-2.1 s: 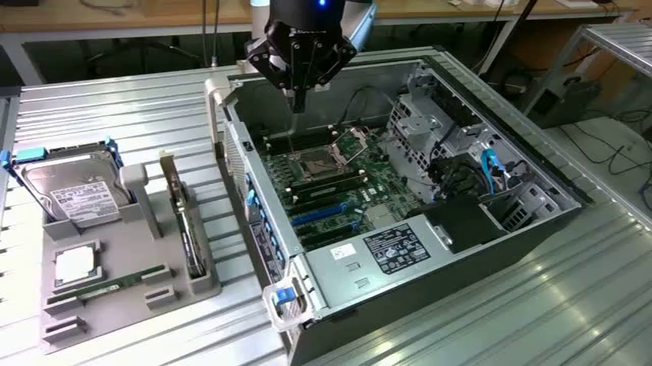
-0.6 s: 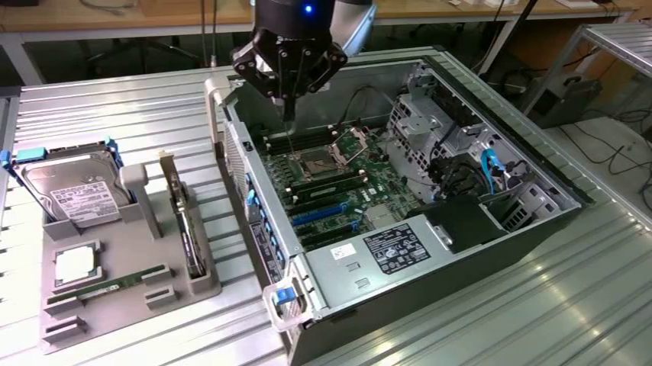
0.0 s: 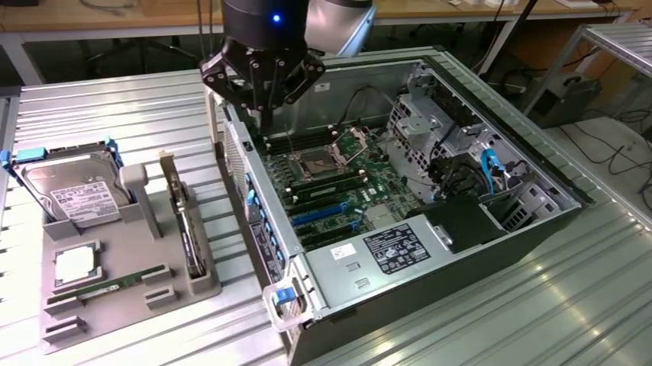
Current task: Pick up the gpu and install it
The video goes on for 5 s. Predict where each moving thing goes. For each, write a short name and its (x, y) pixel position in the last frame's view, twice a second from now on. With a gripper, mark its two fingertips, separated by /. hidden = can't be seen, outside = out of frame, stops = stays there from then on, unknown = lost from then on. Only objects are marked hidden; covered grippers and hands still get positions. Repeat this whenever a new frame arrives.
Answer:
gripper: (265, 130)/(265, 130) (251, 138)/(250, 138) (235, 146)/(235, 146) (219, 153)/(219, 153) (189, 165)/(189, 165) (174, 172)/(174, 172) (174, 172)/(173, 172) (174, 172)/(173, 172) (175, 171)/(172, 172) (184, 170)/(163, 174) (181, 174)/(156, 179)

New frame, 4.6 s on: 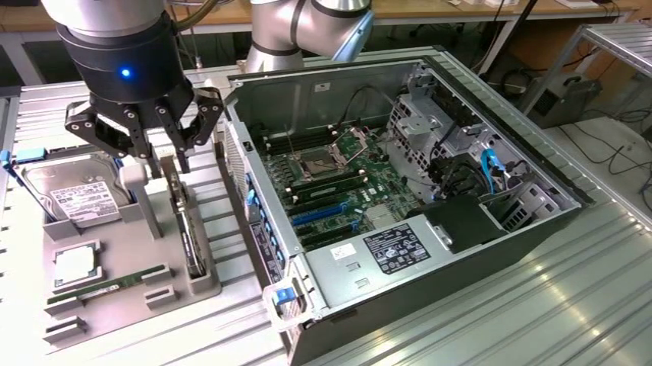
gripper: (186, 169)/(161, 174) (179, 176)/(155, 181) (178, 181)/(154, 186) (180, 184)/(156, 189) (180, 189)/(157, 194) (182, 194)/(159, 199) (184, 198)/(162, 204) (189, 205)/(167, 210) (191, 212)/(169, 217) (193, 217)/(172, 222) (195, 221)/(174, 226)

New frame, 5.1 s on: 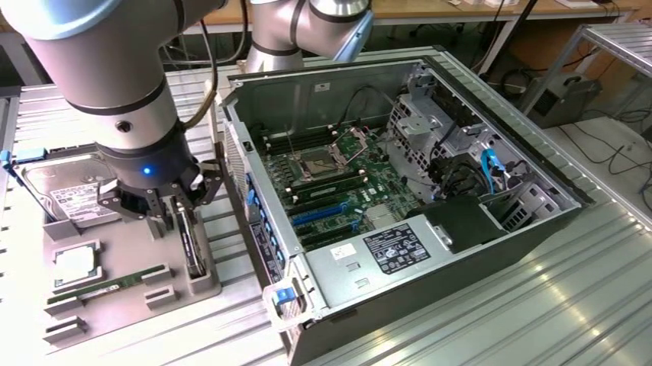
graphics card with black fan: (185, 226) (185, 226) (184, 223) (180, 217) (176, 212) (182, 201) (191, 188) (200, 176) (211, 163) (230, 151) (254, 139)
gripper: (195, 222)/(174, 227) (196, 225)/(176, 230) (195, 228)/(179, 232) (186, 216)/(172, 219) (183, 205)/(169, 209) (183, 194)/(169, 198) (189, 182)/(173, 185) (197, 170)/(181, 173) (215, 152)/(199, 156) (238, 133)/(221, 135) (259, 118)/(243, 120)

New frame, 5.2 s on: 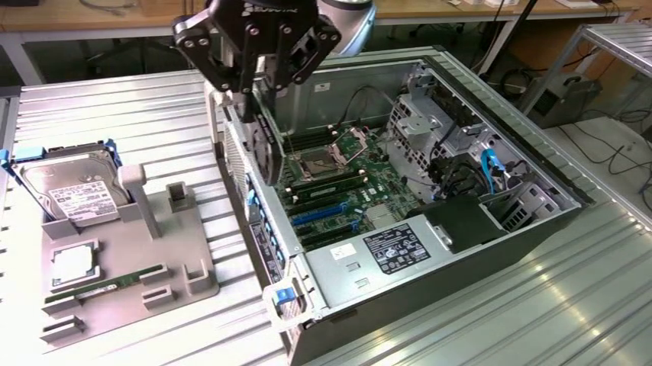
graphics card with black fan: (263, 134) (286, 128) (308, 125) (325, 125) (343, 125) (353, 126) stops
gripper: (268, 115)/(252, 117) (291, 110)/(276, 112) (311, 111)/(297, 113) (331, 113)/(318, 115) (350, 115)/(338, 117) (363, 119)/(351, 120) (369, 121)/(357, 122) stops

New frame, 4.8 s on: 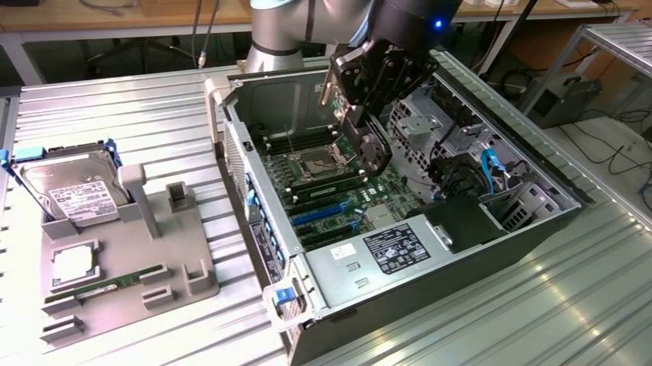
gripper: (368, 121)/(357, 123) (367, 121)/(357, 124) (366, 122)/(357, 126) (366, 123)/(358, 127) (367, 123)/(360, 128) (368, 123)/(362, 129) (369, 123)/(363, 130) (368, 124)/(363, 132) (367, 126)/(363, 134) stops

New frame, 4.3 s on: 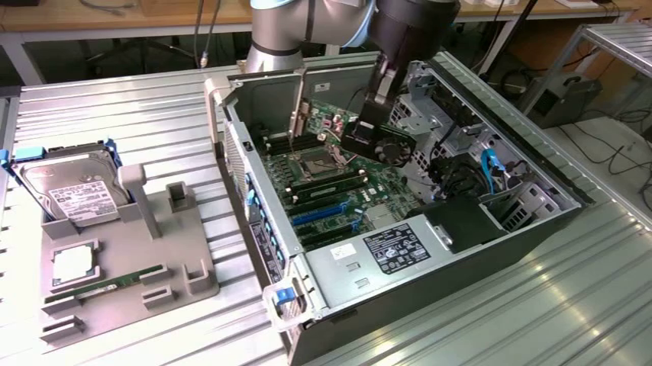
graphics card with black fan: (354, 133) (352, 136) (351, 139) (349, 141) (348, 144) (346, 147) (343, 151) (341, 154) (338, 159) (334, 165) (330, 174)
gripper: (366, 128)/(363, 136) (365, 129)/(363, 138) (364, 131)/(363, 140) (362, 134)/(364, 143) (361, 137)/(364, 146) (360, 140)/(363, 149) (359, 143)/(363, 152) (356, 145)/(361, 154) (347, 150)/(352, 159) (344, 155)/(349, 164) (342, 161)/(346, 170)

